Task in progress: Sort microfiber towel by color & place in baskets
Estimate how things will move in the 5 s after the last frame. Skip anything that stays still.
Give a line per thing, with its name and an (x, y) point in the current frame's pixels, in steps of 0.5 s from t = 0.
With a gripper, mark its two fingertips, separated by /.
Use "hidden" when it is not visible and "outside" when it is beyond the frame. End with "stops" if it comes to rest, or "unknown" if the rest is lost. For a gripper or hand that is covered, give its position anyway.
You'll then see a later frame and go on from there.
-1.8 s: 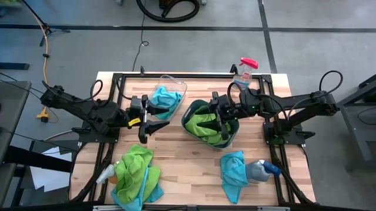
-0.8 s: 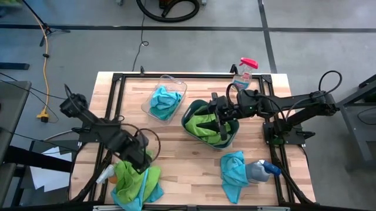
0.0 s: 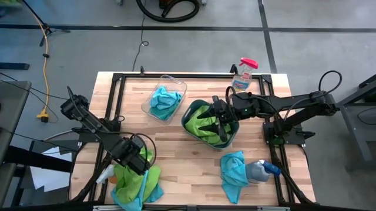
green microfiber towel: (132, 172) (130, 172) (163, 149) (195, 125) (214, 113) (213, 117) (212, 122) (211, 123) (210, 124) stops
robot's left gripper: (125, 157)/(133, 163) (144, 143)/(144, 143) (180, 95)/(180, 95) (212, 87)/(212, 87) (227, 85)/(227, 85) (224, 95)/(224, 95) (214, 126)/(214, 126) (221, 114)/(221, 114) (216, 122)/(216, 122) (210, 125)/(210, 125) (212, 121)/(215, 125)
robot's right gripper: (199, 129)/(198, 119) (201, 128)/(199, 118) (211, 121)/(208, 112) (233, 107)/(230, 97) (247, 101)/(243, 91) (245, 103)/(242, 93) (243, 103)/(240, 93) (239, 104)/(237, 94) (236, 103)/(234, 93) (232, 105)/(231, 95) (232, 105)/(231, 95)

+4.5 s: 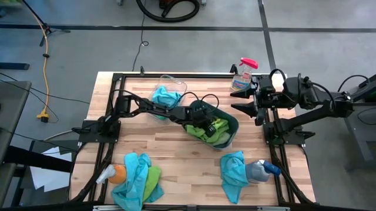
robot's left gripper: (210, 125)/(210, 125) (212, 121)/(215, 125) (216, 119)/(221, 125) (212, 113)/(217, 120) (214, 99)/(219, 108) (204, 99)/(209, 108) (182, 101)/(186, 109) (160, 87)/(162, 96) (160, 94)/(161, 103) (161, 99)/(161, 108) (161, 100)/(161, 109)
robot's right gripper: (232, 105)/(231, 95) (232, 105)/(231, 95) (232, 105)/(231, 95) (232, 105)/(231, 95) (226, 112)/(226, 103) (223, 124)/(224, 117) (214, 122)/(214, 116) (210, 143)/(210, 135) (225, 168)/(226, 159) (232, 177)/(234, 167) (232, 176)/(233, 167)

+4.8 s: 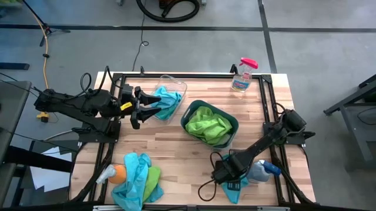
blue microfiber towel: (234, 175) (233, 175) (231, 173) (201, 143) (195, 136) (195, 138) (196, 137) (196, 135) (197, 132) (197, 130) (178, 113)
robot's left gripper: (161, 100)/(161, 109) (161, 99)/(161, 109) (159, 95)/(158, 105) (162, 94)/(158, 104) (182, 105)/(180, 117) (194, 120)/(192, 132) (193, 118)/(191, 131) (201, 127)/(200, 139) (205, 126)/(204, 139) (204, 128)/(204, 128) (189, 115)/(189, 115)
robot's right gripper: (234, 178)/(234, 168) (234, 170)/(234, 167) (230, 161)/(230, 161) (207, 136)/(207, 136) (201, 128)/(201, 128) (201, 128)/(201, 128) (201, 129)/(201, 129) (200, 123)/(200, 123) (199, 121)/(199, 121) (199, 121)/(199, 121) (211, 114)/(210, 106)

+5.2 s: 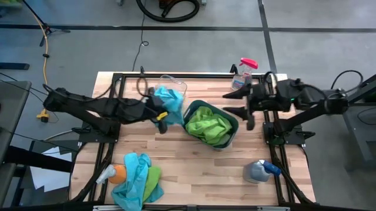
blue microfiber towel: (169, 106) (162, 103) (160, 89) (159, 76) (163, 82) (167, 92) (168, 99) stops
robot's left gripper: (178, 106)/(178, 106) (162, 99)/(162, 99) (159, 83)/(159, 83) (164, 70)/(164, 70) (177, 73)/(177, 73) (174, 93)/(174, 93) (167, 96)/(167, 96) (166, 101)/(166, 101) (166, 103)/(166, 103) (167, 98)/(166, 101) (166, 93)/(164, 101)
robot's right gripper: (223, 108)/(222, 97) (234, 107)/(234, 97) (228, 99)/(231, 90) (232, 94)/(237, 86) (237, 99)/(242, 91) (240, 98)/(245, 91) (236, 96)/(242, 90) (228, 103)/(234, 96) stops

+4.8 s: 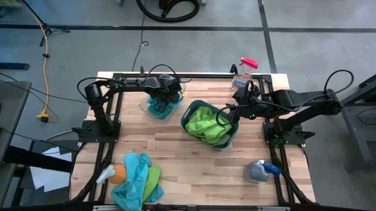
robot's left gripper: (168, 95)/(165, 101) (166, 89)/(164, 97) (169, 90)/(168, 98) (182, 107)/(179, 114) (183, 102)/(180, 109) (180, 99)/(180, 99) (166, 87)/(166, 87) (168, 104)/(168, 104) (168, 103)/(169, 106) (170, 96)/(173, 102) (174, 89)/(177, 96)

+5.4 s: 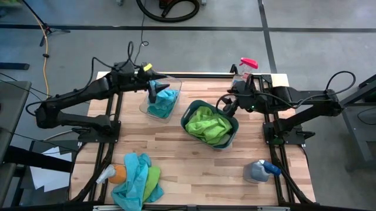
blue microfiber towel: (163, 97) (167, 100) (171, 103) (173, 104) (174, 105) (175, 103) (171, 94) (162, 93) (158, 92) (159, 93) (161, 95)
robot's left gripper: (167, 77)/(169, 85) (181, 74)/(181, 82) (179, 90)/(181, 98) (177, 100)/(178, 108) (175, 101)/(178, 108) (177, 104)/(177, 104) (166, 80)/(166, 80) (142, 73)/(142, 73) (133, 66)/(133, 66) (145, 69)/(145, 69) (167, 82)/(167, 82)
robot's right gripper: (221, 98)/(227, 92) (201, 100)/(205, 93) (196, 101)/(200, 92) (210, 91)/(214, 83) stops

